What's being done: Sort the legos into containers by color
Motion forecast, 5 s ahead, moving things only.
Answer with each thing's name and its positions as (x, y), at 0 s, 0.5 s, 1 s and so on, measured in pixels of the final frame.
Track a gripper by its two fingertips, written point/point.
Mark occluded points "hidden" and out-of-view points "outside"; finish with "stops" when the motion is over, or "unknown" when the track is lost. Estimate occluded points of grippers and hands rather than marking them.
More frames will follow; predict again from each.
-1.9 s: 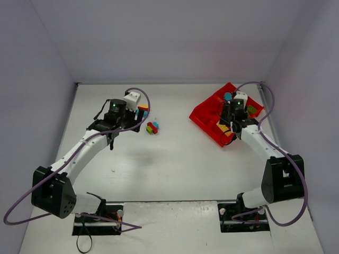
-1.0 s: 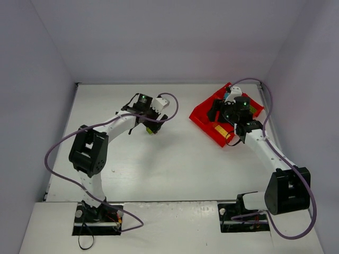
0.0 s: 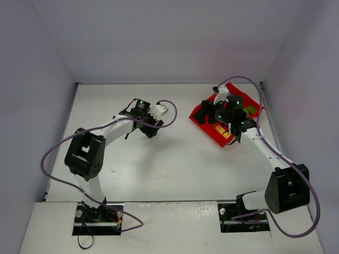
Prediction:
small blue lego: hidden hidden hidden hidden (182, 108) (209, 97) (223, 98) (228, 99) hidden (228, 99) (228, 99)
red lego: hidden (156, 121) (157, 121) (158, 122) hidden hidden (159, 125) (158, 122) (161, 107) (162, 92) (163, 87)
robot's left gripper: (149, 127)/(156, 133) (151, 114)/(157, 123) (153, 115)/(159, 125) (153, 115)/(159, 125) (155, 121)/(161, 130) (156, 121)/(162, 129) (156, 123)/(162, 131) (158, 121)/(165, 128) (155, 109)/(164, 108) (159, 97)/(164, 92) (159, 92)/(163, 86)
robot's right gripper: (192, 116)/(202, 114) (163, 117)/(173, 115) (152, 119)/(161, 116) (155, 118)/(157, 118) (181, 104)/(184, 104) (213, 86)/(217, 87) (224, 89)/(229, 90) (221, 88)/(232, 90) (195, 94)/(205, 92) (170, 102)/(180, 97) (162, 103)/(172, 96)

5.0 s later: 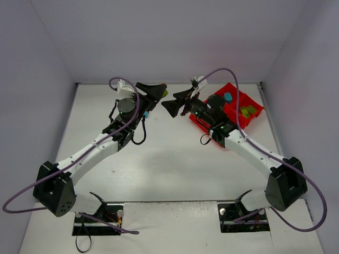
green lego: (165, 93) (166, 93) (166, 92) (166, 92) (173, 105) hidden (244, 110) stops
red lego: (163, 87) (164, 86) (164, 86) (164, 86) (161, 85) hidden (138, 108) (143, 113) (153, 120) (162, 120) (167, 117)
robot's left gripper: (159, 92)/(163, 86) (160, 92)/(164, 86) (160, 92)/(164, 86) (160, 92)/(164, 86) (156, 91)/(161, 85) (142, 94)/(149, 90) (139, 108)/(148, 110) (144, 115)/(152, 120) (150, 115)/(157, 122) (160, 115)/(165, 123) (162, 110)/(168, 119)
robot's right gripper: (162, 103)/(171, 96) (158, 102)/(166, 96) (159, 97)/(167, 92) (158, 95)/(162, 93) (166, 108)/(170, 106) (210, 101)/(214, 101) (243, 96)/(248, 98) (243, 103)/(251, 107) (226, 92)/(238, 95) (168, 107)/(177, 104) (159, 113)/(168, 109)

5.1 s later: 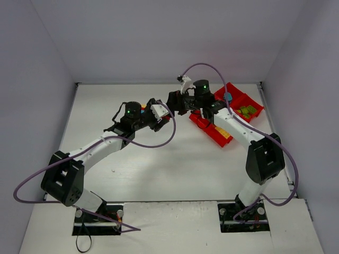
red lego: (167, 116) (167, 115) (183, 105) hidden (210, 114) stops
yellow lego: (145, 108) (145, 108) hidden hidden hidden hidden hidden hidden hidden (158, 111) (168, 115)
red lego: (144, 109) (144, 109) hidden hidden hidden hidden hidden hidden (150, 114) (156, 114) (165, 117)
long blue lego: (141, 113) (141, 113) hidden hidden (141, 113) (141, 113) hidden hidden hidden (152, 116) (162, 119)
robot's left gripper: (163, 110)/(168, 119) (162, 109)/(168, 118) (154, 108)/(165, 119) (138, 110)/(153, 113) (134, 106)/(149, 108) (136, 110)/(149, 112) (137, 113)/(151, 116) (140, 114)/(148, 116) (142, 119)/(150, 122) (150, 113)/(156, 120) (159, 114)/(164, 122)
robot's right gripper: (159, 113)/(167, 110) (160, 115)/(163, 114) (177, 106)/(181, 105) (202, 102)/(206, 102) (201, 104)/(214, 106) (202, 104)/(215, 104) (201, 106)/(213, 106) (198, 106)/(211, 107) (191, 108)/(203, 108) (173, 105)/(182, 103) (165, 112)/(172, 111)

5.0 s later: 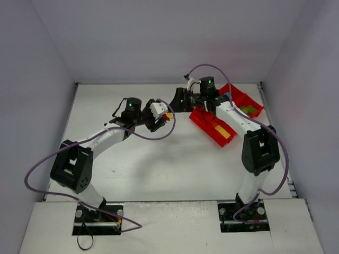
yellow lego: (168, 115) (168, 114) (170, 112) (171, 113) (173, 115) (179, 116) (217, 115) (226, 123) (229, 125) stops
red lego: (165, 117) (166, 117) (168, 117) (168, 117) (169, 120) (167, 119) (167, 119) (167, 119) (170, 120) (172, 120) (174, 121)
long blue lego: (162, 119) (162, 119) (164, 120) (165, 120) (166, 122) (163, 121) (163, 121) (164, 121) (167, 122) (169, 123) (171, 123)
robot's left gripper: (159, 114)/(164, 122) (159, 113)/(164, 122) (161, 113)/(166, 122) (162, 114)/(167, 123) (163, 116)/(168, 125) (160, 115)/(166, 124) (160, 115)/(166, 123) (161, 115)/(166, 124) (164, 117)/(169, 126) (167, 116)/(172, 126) (169, 116)/(174, 126)
robot's right gripper: (165, 111)/(172, 111) (165, 112)/(171, 112) (166, 114)/(169, 114) (167, 114)/(169, 114) (169, 116)/(171, 116) (174, 117)/(176, 117) (215, 115)/(219, 116) (220, 120)/(229, 123) (197, 110)/(208, 113) (173, 115)/(181, 115) (168, 117)/(174, 117)

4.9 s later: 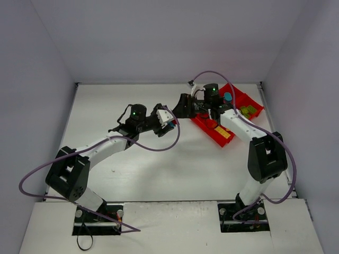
red lego: (173, 121) (178, 117) (194, 111) (207, 111) (208, 113) (208, 113) hidden (208, 113) stops
long blue lego: (171, 123) (172, 123) (172, 123) (172, 123) (172, 123) (173, 124) (173, 124) (204, 106) (228, 94) (234, 97) (235, 99)
robot's left gripper: (169, 116)/(173, 126) (169, 115)/(174, 125) (169, 117)/(174, 127) (170, 118)/(174, 127) (170, 118)/(175, 127) (170, 118)/(175, 128) (170, 117)/(174, 127) (157, 114)/(169, 125) (143, 119)/(157, 128) (135, 118)/(151, 124) (123, 108)/(141, 111)
robot's right gripper: (168, 117)/(175, 117) (171, 117)/(173, 117) (196, 107)/(199, 107) (200, 109)/(209, 111) (184, 109)/(194, 109) (165, 120)/(171, 118) (167, 121)/(169, 121) (199, 101)/(202, 101) (230, 83)/(234, 85) (227, 86)/(235, 90) (235, 79)/(253, 84)

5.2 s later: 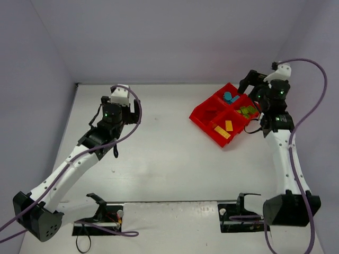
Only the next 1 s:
robot's right gripper: (241, 81)/(260, 87) (247, 109)/(268, 114) (252, 117)/(274, 124)

